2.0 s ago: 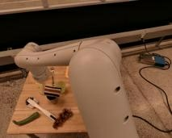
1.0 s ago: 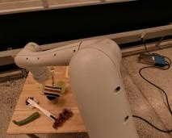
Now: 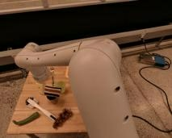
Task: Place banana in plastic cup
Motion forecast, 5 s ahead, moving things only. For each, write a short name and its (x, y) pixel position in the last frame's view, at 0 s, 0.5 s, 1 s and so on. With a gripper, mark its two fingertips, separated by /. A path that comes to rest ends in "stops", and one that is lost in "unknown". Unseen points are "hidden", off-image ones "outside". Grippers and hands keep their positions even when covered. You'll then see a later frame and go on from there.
robot's right gripper: (42, 93)/(51, 76) (47, 91)/(56, 74) (62, 94)/(72, 76) (80, 101)/(91, 82) (97, 104)/(108, 86) (97, 104)/(108, 86) (97, 106)/(104, 87) (98, 111)/(101, 92) (99, 110)/(101, 93) (100, 112)/(102, 95) (102, 111)/(104, 96)

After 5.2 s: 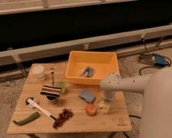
peeled banana: (106, 103) (106, 103) (107, 97) (108, 92) (106, 87) (91, 85) (76, 82) (66, 81) (62, 80) (61, 79) (60, 80)
robot's right gripper: (103, 110)/(105, 98) (104, 104)/(105, 101) (105, 103)/(105, 102) (108, 96)/(108, 95) (107, 85)/(107, 84) (94, 80)/(95, 79) (77, 82)/(77, 81) (67, 81)/(67, 80) (62, 80)/(62, 79) stops

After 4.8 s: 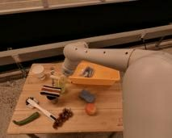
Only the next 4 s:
peeled banana: (61, 79) (59, 80) (58, 80) (56, 79) (55, 79) (55, 80) (55, 81) (55, 85) (54, 87)
robot's right gripper: (62, 80)/(62, 79) (59, 80)/(59, 79) (58, 80)/(58, 79) (57, 79)/(57, 78) (55, 79)/(55, 78) (53, 83)/(54, 79) (53, 88)/(57, 77) (53, 89)/(58, 76) (53, 88)/(58, 75)

